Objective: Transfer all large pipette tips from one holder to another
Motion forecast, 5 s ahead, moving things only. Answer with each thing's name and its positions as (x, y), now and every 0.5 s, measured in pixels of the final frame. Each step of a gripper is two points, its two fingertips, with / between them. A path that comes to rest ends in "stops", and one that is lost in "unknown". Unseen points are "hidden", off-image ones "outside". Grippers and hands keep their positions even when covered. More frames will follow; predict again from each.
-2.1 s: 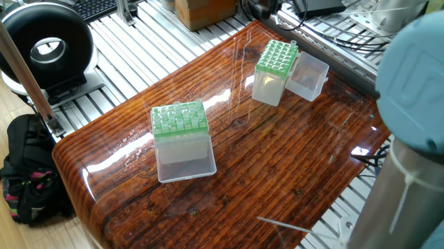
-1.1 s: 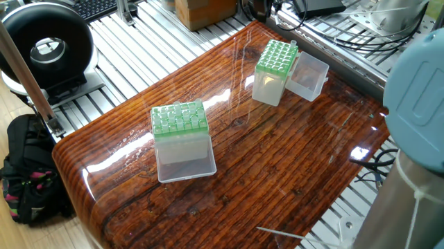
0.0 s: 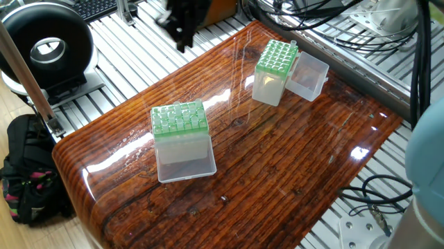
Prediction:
gripper: (174, 55)/(183, 49) (168, 60)/(176, 54) (173, 59)/(180, 52) (173, 57)/(180, 51) (170, 62)/(177, 55) (155, 80)/(161, 72) (133, 104)/(140, 95) (133, 113)/(141, 103) (140, 115)/(148, 106) (145, 119)/(152, 109) (142, 116)/(149, 106)

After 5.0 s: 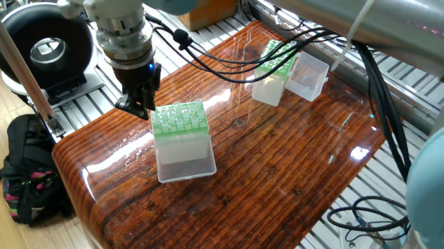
gripper: (142, 116)/(149, 106) (141, 116)/(148, 107) (145, 119)/(152, 109) (147, 120)/(153, 110) (150, 122)/(157, 113) (144, 121)/(151, 111) (146, 122)/(153, 112) (148, 125)/(154, 115) (151, 126)/(157, 117) (153, 128)/(160, 119) (154, 128)/(160, 119)

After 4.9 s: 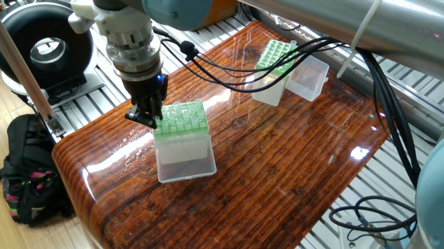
large translucent pipette tip: (161, 138) (161, 138) (161, 138) (161, 138) (160, 138) (160, 138) (159, 134) (158, 132) (157, 129) stops
gripper: (154, 128)/(160, 119) (154, 128)/(159, 119) (153, 127)/(158, 119) (153, 126)/(157, 120) (153, 124)/(157, 119) (152, 123)/(155, 118) (152, 119)/(155, 115) (149, 116)/(153, 111) (146, 111)/(150, 107) (146, 107)/(149, 102) (145, 103)/(148, 99)

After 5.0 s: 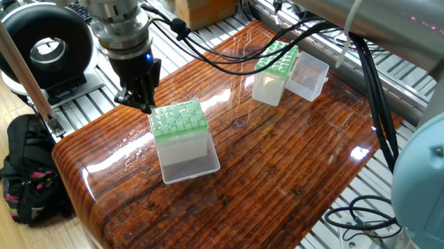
large translucent pipette tip: (156, 127) (155, 119) (153, 110) (151, 103) (151, 102) (151, 102) (153, 96) (153, 96) (153, 96) (153, 96) (164, 66)
gripper: (146, 109)/(149, 104) (145, 105)/(149, 100) (145, 102)/(148, 98) (145, 98)/(149, 93) (143, 91)/(146, 87) (142, 85)/(145, 80) (143, 81)/(147, 77) (144, 77)/(148, 73) (138, 71)/(142, 67) (140, 53)/(143, 48) (151, 39)/(153, 33)

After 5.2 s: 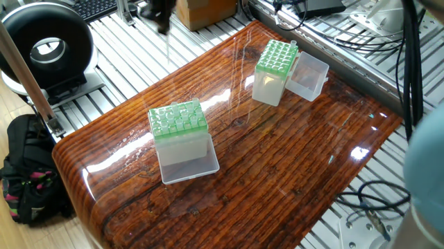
large translucent pipette tip: (168, 55) (193, 45) (208, 39) (211, 39) (222, 34) (242, 20) (253, 15) (257, 17) (269, 19) (289, 25) (296, 29)
gripper: (160, 39)/(164, 34) (195, 25)/(197, 21) (206, 29)/(208, 25) (213, 25)/(216, 21) (215, 17)/(218, 13) outside outside (282, 5)/(284, 1) (283, 6)/(285, 2) (291, 11)/(292, 7) (298, 13)/(299, 10)

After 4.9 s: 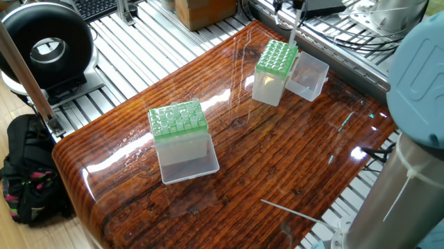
large translucent pipette tip: (295, 28) (299, 30) (300, 30) (299, 30) (298, 30) (297, 31) (297, 33) (295, 38) (287, 63) stops
gripper: (297, 13)/(299, 10) (298, 14)/(299, 10) (296, 14)/(298, 10) (295, 14)/(296, 11) (295, 15)/(296, 12) (295, 16)/(297, 12) (294, 17)/(296, 13) (290, 18)/(292, 13) (288, 18)/(290, 12) (277, 16)/(279, 10) (246, 26)/(249, 21)

